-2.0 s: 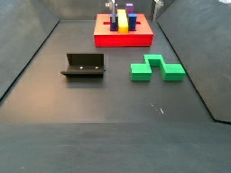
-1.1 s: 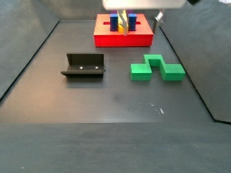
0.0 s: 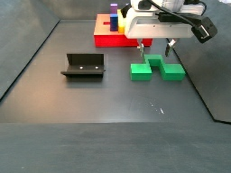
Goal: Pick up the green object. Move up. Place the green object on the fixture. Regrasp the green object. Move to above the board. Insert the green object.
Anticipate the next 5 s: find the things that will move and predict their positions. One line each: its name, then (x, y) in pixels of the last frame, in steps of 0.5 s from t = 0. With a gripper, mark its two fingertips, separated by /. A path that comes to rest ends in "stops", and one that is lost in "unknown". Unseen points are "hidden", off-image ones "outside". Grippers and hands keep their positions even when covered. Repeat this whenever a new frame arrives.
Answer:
green arch-shaped block: (157, 68) (157, 68) (158, 68) (158, 68) (158, 68) (158, 68) (157, 68) (156, 65) (152, 58) (140, 55) (125, 54)
gripper: (141, 55)/(164, 55) (140, 56)/(164, 56) (140, 59)/(163, 59) (140, 61)/(163, 61) (147, 61)/(157, 61) (145, 61)/(155, 61) (145, 62)/(155, 62) (146, 57)/(156, 57) (144, 49)/(155, 49) (131, 48)/(142, 49) (117, 46)/(128, 48)

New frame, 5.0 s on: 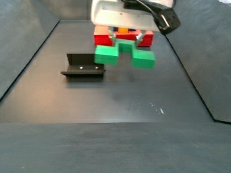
green arch-shaped block: (125, 54) (104, 39) (96, 35) (88, 33) (81, 42) (78, 49) (77, 55) (77, 58) stops
gripper: (117, 46)/(128, 48) (101, 32)/(113, 34) (91, 21)/(104, 22) (83, 20)/(95, 20) (75, 31)/(87, 31) (74, 38)/(85, 39) (73, 44)/(85, 44) (73, 45)/(84, 46) (66, 45)/(92, 47) (54, 41)/(83, 44) (53, 39)/(83, 38)

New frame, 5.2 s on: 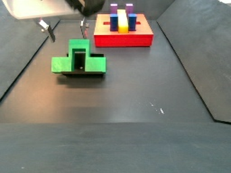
gripper: (53, 39)/(83, 37) (54, 36)/(84, 33) (56, 30)/(85, 27) (57, 26)/(84, 25) (62, 33)/(89, 32) (62, 37)/(89, 36) (64, 40)/(91, 40) (65, 44)/(91, 44) (67, 49)/(92, 48) (68, 51)/(93, 50) (75, 50)/(86, 50)

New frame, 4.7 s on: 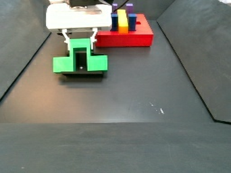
green arch-shaped block: (80, 57) (80, 57) (80, 55) (77, 44) (70, 18) hidden hidden hidden hidden hidden (124, 0)
gripper: (75, 51)/(86, 50) (75, 51)/(86, 50) (75, 50)/(86, 50) (75, 51)/(87, 50) (64, 5)/(79, 4) outside outside outside outside outside outside

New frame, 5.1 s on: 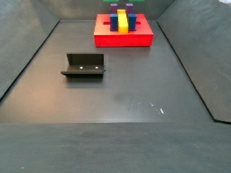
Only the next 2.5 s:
green arch-shaped block: (124, 0) (123, 3) (123, 6) (122, 11) (121, 13) (123, 15)
gripper: outside outside outside (116, 2)/(125, 2) (116, 5)/(124, 5) (118, 7)/(127, 7)

